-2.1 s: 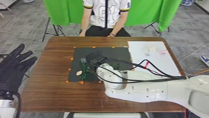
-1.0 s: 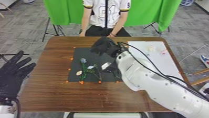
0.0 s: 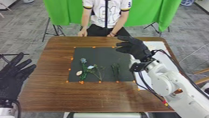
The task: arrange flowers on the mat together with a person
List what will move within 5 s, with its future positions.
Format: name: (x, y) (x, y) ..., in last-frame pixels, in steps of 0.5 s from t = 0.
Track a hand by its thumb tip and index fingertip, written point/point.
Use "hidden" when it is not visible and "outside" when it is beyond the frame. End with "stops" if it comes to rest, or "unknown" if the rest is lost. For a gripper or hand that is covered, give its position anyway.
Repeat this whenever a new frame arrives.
light blue flower: hidden hidden hidden (117, 55) (101, 65) (100, 67) stops
left robot hand: (22, 53)/(31, 60) (24, 51)/(32, 58) (23, 50)/(31, 58) (23, 51)/(32, 58) (24, 51)/(32, 58) (24, 51)/(33, 58) (24, 51)/(33, 58) (25, 51)/(33, 58) (26, 51)/(34, 58) (27, 51)/(36, 58) (28, 51)/(37, 58)
right robot hand: (130, 37)/(118, 37) (131, 36)/(118, 36) (131, 36)/(118, 36) (131, 37)/(119, 38) (131, 38)/(119, 39) (132, 37)/(119, 38) (140, 35)/(128, 35) (154, 37)/(145, 37) (162, 45)/(157, 46) (166, 49)/(161, 49) (164, 53)/(161, 54)
human hand on the left: (86, 35)/(82, 37) (125, 41)/(129, 40) (143, 52)/(147, 52) (116, 53)/(115, 56) (98, 47)/(98, 49) (92, 34)/(90, 37) (85, 36)/(82, 39) stops

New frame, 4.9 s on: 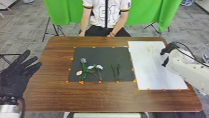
pink flower: hidden hidden hidden hidden (120, 53) (116, 60) (116, 61) hidden (115, 62) stops
right robot hand: (165, 52)/(161, 54) (162, 55)/(159, 56) (162, 53)/(158, 54) (139, 50)/(136, 50) (122, 52)/(119, 52) (118, 59)/(115, 59) (118, 61)/(114, 60) (118, 59)/(113, 59) (120, 50)/(114, 50) (127, 42)/(119, 42) (134, 46)/(125, 47)
human hand on the left: (84, 37)/(82, 39) (84, 37)/(82, 39) (84, 37)/(82, 39) (84, 37)/(82, 39) (84, 37)/(82, 39) (84, 37)/(82, 39) (84, 37)/(82, 39) (84, 37)/(82, 39) (84, 37)/(82, 39) (91, 37)/(90, 39) (109, 35)/(110, 38)

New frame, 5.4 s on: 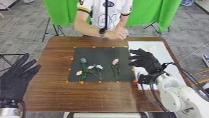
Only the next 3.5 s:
large white flower: (151, 49) (151, 49) (143, 50) (130, 65) (124, 71) stops
human hand on the left: (123, 34)/(126, 37) (150, 49)/(153, 47) (140, 50)/(143, 50) (127, 62)/(130, 62) (104, 50)/(106, 53) (81, 31)/(80, 34) (84, 37)/(81, 39) (85, 37)/(83, 39)

